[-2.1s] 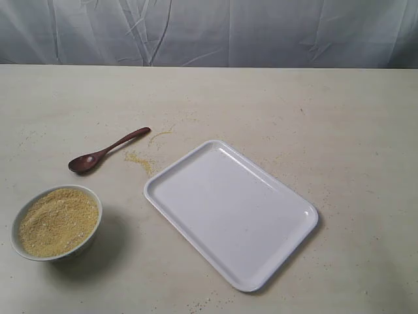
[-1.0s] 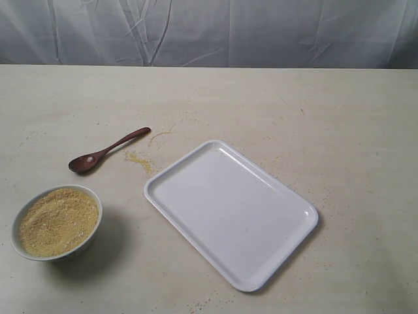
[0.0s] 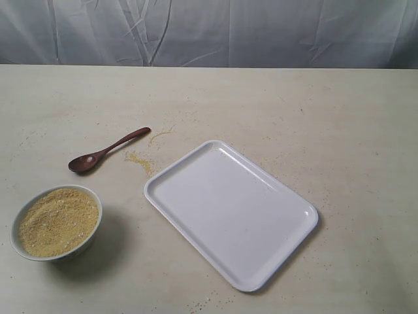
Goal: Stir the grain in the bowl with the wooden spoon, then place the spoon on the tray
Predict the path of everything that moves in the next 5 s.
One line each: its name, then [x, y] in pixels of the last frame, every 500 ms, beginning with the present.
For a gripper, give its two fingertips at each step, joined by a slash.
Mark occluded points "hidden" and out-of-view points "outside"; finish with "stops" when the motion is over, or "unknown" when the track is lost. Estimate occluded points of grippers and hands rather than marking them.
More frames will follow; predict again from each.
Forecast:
wooden spoon: [105, 152] [105, 152] [105, 152] [105, 152] [105, 152] [105, 152] [80, 125] [17, 58] [42, 160] [40, 194] [41, 205]
black gripper with orange fingers: outside outside outside [65, 103]/[71, 96] [99, 120]/[103, 109] [133, 137]/[135, 122] [107, 115]/[108, 103] [42, 36]/[44, 29] [50, 132]/[48, 126] [40, 167]/[37, 162] [28, 181]/[39, 169]

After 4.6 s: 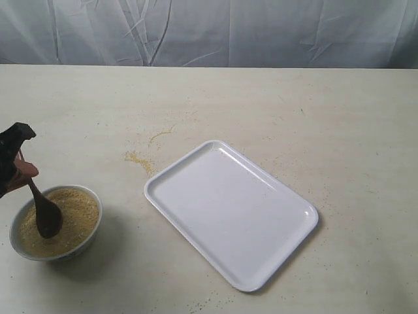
wooden spoon: [39, 200] [42, 206] [44, 208] [46, 209] stops
black gripper with orange fingers: [38, 174]/[35, 169] [26, 183]/[40, 169] outside outside outside [20, 108]/[6, 91] [19, 120]/[8, 106] outside [56, 127]/[45, 77] [74, 164]/[73, 133] [43, 174]/[45, 153]

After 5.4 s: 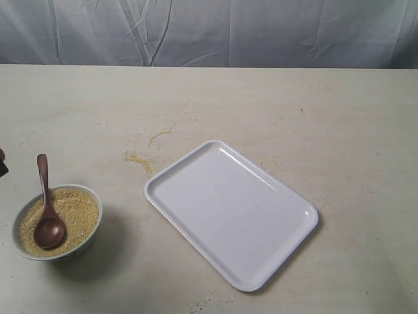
wooden spoon: [48, 210] [48, 210] [48, 210] [48, 210] [48, 210] [43, 210] [36, 202] [62, 183] [88, 169] [93, 164] [94, 163]
black gripper with orange fingers: [4, 172]/[5, 156] [12, 164]/[11, 150] [20, 155]/[18, 144] [25, 162]/[26, 152] [36, 168]/[57, 158] [53, 171]/[72, 162] [64, 157]/[68, 150] [56, 122]/[56, 113] [34, 97]/[31, 85] [31, 96]/[29, 86] [103, 111]/[106, 103]

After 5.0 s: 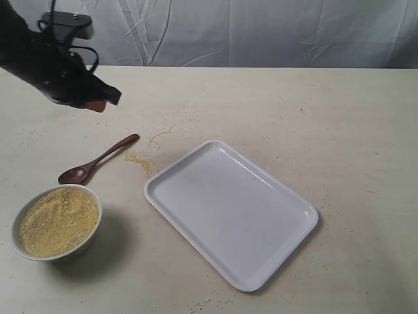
wooden spoon: [94, 163] [94, 163] [94, 163] [96, 160] [81, 169] [53, 187] [38, 202] [39, 208] [42, 209] stops
black gripper with orange fingers: [103, 111]/[106, 103] [118, 141]/[123, 129] [126, 157]/[129, 142] [123, 152]/[126, 141] [93, 155]/[98, 147] [48, 170]/[53, 161] [22, 180]/[28, 171] outside outside outside [7, 124]/[7, 114]

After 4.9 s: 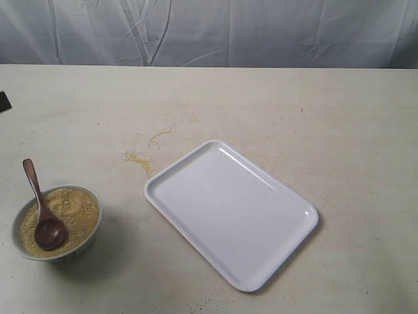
wooden spoon: [43, 210] [43, 212] [43, 213] [45, 217] [45, 217] [45, 217] [42, 217] [43, 201] [8, 144] [14, 160] [21, 175]
black gripper with orange fingers: [3, 109]/[0, 99] [19, 172]/[27, 160] [23, 180]/[31, 170] [13, 191]/[41, 171] [25, 177]/[56, 158] [38, 184]/[65, 169] [50, 176]/[61, 169] [50, 159]/[58, 152] [20, 80]/[22, 75] outside outside

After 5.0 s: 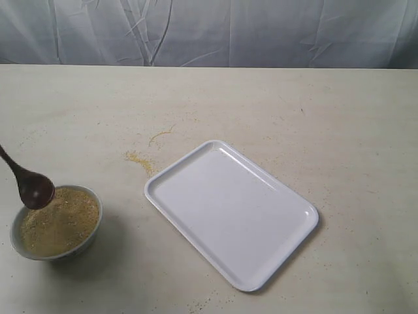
wooden spoon: [21, 175] [26, 207] [35, 207] [37, 205] [57, 207] stops
black gripper with orange fingers: outside outside [6, 199]/[10, 185] [6, 196]/[12, 181] [16, 201]/[24, 180] [8, 170]/[21, 139] outside outside outside [0, 196]/[2, 161] [1, 207]/[14, 167]

